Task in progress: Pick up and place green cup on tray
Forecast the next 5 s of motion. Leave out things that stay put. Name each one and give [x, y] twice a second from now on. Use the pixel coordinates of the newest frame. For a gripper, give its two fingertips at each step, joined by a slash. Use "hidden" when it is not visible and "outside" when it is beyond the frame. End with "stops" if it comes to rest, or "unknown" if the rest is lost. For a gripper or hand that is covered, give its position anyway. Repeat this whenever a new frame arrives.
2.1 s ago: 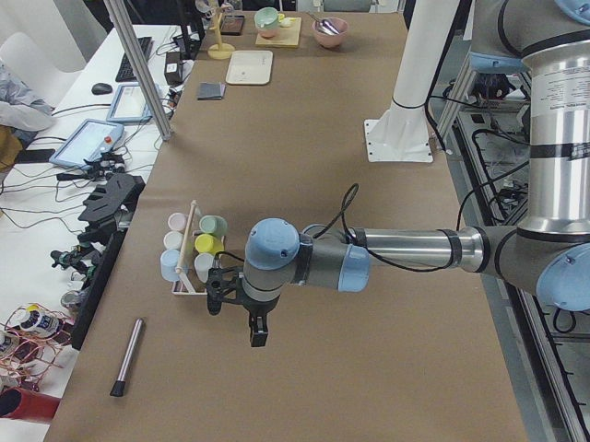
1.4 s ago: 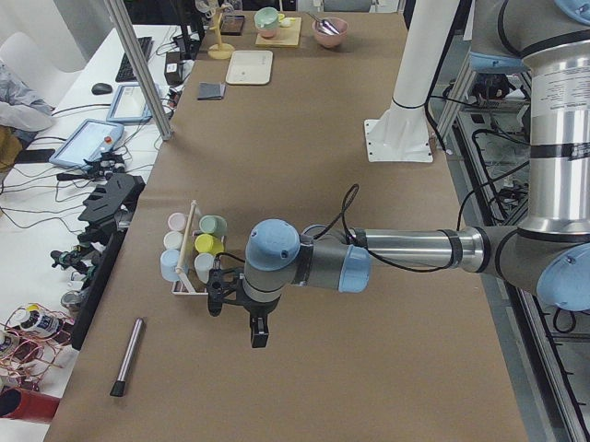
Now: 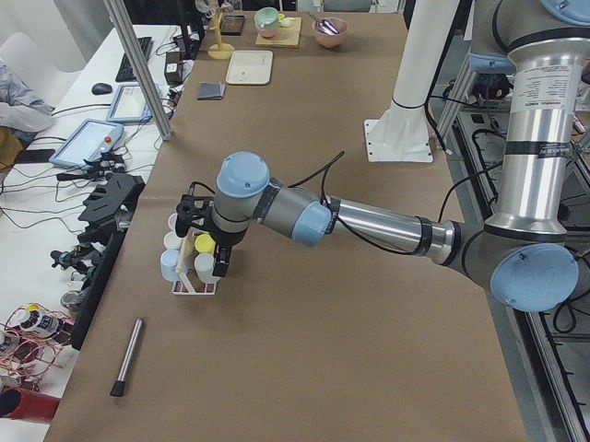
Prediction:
robot's left gripper: [217, 270]/[223, 237] [206, 221]/[219, 197] [216, 181]/[236, 166] [214, 160]/[239, 163] [231, 147]/[251, 165] [255, 162]/[270, 184] [257, 188]/[271, 210] [256, 205]/[267, 227] [251, 197]/[259, 221] [243, 201]/[251, 225] [232, 205]/[240, 229]
robot's right gripper: [295, 8]/[296, 1] [284, 12]/[283, 4] [276, 26]/[275, 18] [271, 37]/[269, 29] [269, 44]/[267, 36] [265, 47]/[264, 39] [265, 50]/[264, 42] [266, 51]/[264, 43] stops

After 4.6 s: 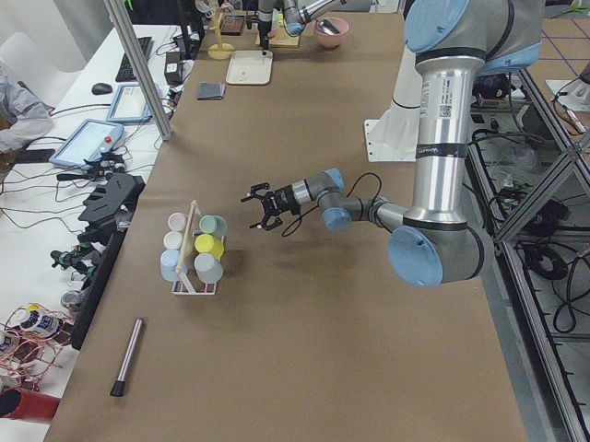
cream tray: [250, 67] [250, 67] [250, 67] [250, 67] [253, 68] [256, 68] [254, 67] [249, 63] [245, 62] [245, 81] [248, 98]
robot's left gripper: [241, 202]/[249, 226] [230, 205]/[238, 229] [221, 210]/[230, 234] [217, 211]/[226, 234] [212, 208]/[221, 232] [210, 210]/[219, 233] [210, 215]/[219, 239] stops
robot's right gripper: [266, 55]/[264, 47] [265, 55]/[263, 47] [267, 55]/[265, 47] [266, 54]/[265, 50] [266, 53]/[265, 51] [266, 51]/[265, 51] [262, 47]/[262, 47] [257, 39]/[257, 39] [254, 34]/[254, 34] [256, 50]/[256, 49] [263, 77]/[263, 76]

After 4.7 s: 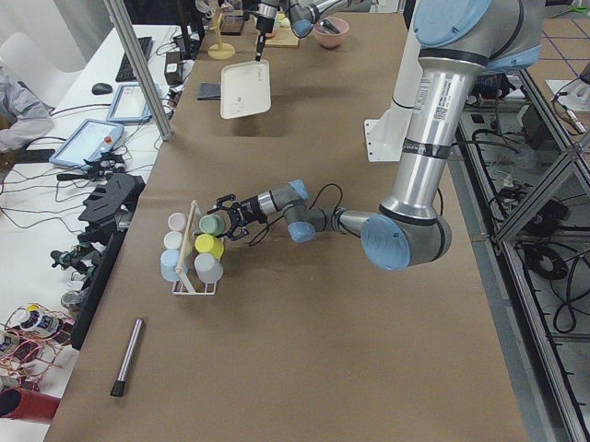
green cup: [213, 225] [213, 222] [214, 220] [214, 218] [212, 214] [210, 211] [211, 206] [213, 201] [217, 184] [223, 163] [233, 141]
cream tray: [245, 89] [250, 105] [255, 121] [259, 134] stops
robot's left gripper: [208, 214]/[216, 237] [208, 217]/[215, 237] [207, 214]/[214, 235] [207, 210]/[213, 231] [205, 205]/[209, 227] [203, 202]/[207, 224] [202, 196]/[205, 219] [204, 194]/[208, 217] [211, 170]/[214, 194] [218, 154]/[222, 177] [223, 127]/[230, 146]
robot's right gripper: [259, 61]/[259, 61] [267, 88]/[267, 88] [273, 102]/[273, 102] [275, 107]/[275, 106] [276, 108]/[276, 107] [272, 96]/[273, 93] [273, 71]/[272, 62] [284, 44]/[281, 32] [297, 19]/[295, 10] [302, 12]/[301, 4] [303, 11]/[302, 4]

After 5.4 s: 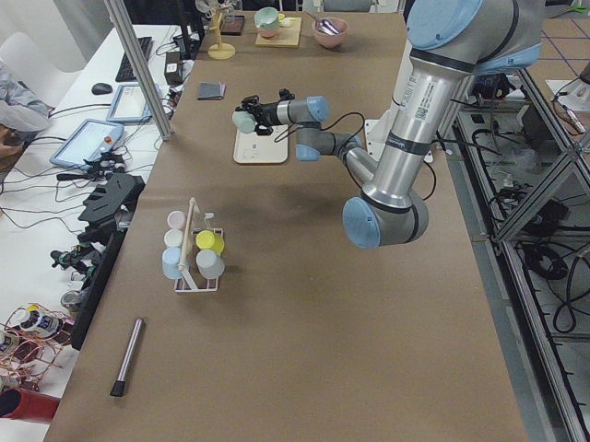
green cup: [244, 121] [251, 121] [258, 121] [261, 121] [262, 125] [262, 132] [262, 129] [263, 126] [263, 129] [263, 135] [262, 138]
robot's left gripper: [237, 111]/[246, 127] [243, 110]/[253, 123] [250, 112]/[261, 121] [251, 111]/[263, 118] [251, 120]/[263, 122] [251, 130]/[261, 127] [251, 124]/[260, 119] [251, 125]/[260, 119] [250, 129]/[260, 123] [250, 135]/[260, 130] [251, 138]/[261, 132]

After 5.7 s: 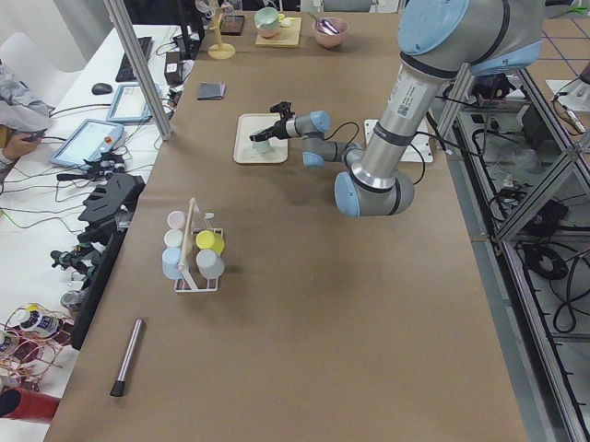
green cup: [261, 143] [263, 137] [265, 131] stops
robot's left gripper: [252, 138]/[262, 133] [252, 132]/[262, 127] [256, 126]/[266, 120] [258, 125]/[268, 119] [261, 125]/[271, 119] [261, 125]/[271, 119] [262, 123]/[272, 116] [255, 107]/[267, 100] [226, 108]/[242, 99] [197, 127]/[214, 115] [170, 178]/[187, 160]

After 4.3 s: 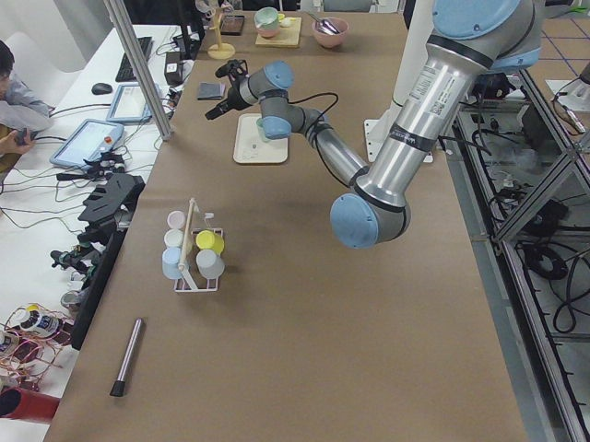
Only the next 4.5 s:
robot's left gripper: [208, 117]/[225, 107] [179, 155]/[197, 139] [161, 228]/[177, 203] [191, 283]/[199, 250] [234, 297]/[238, 263] [250, 301]/[252, 267] [265, 315]/[267, 281] [284, 333]/[286, 297] [279, 329]/[282, 294] [271, 322]/[275, 286]

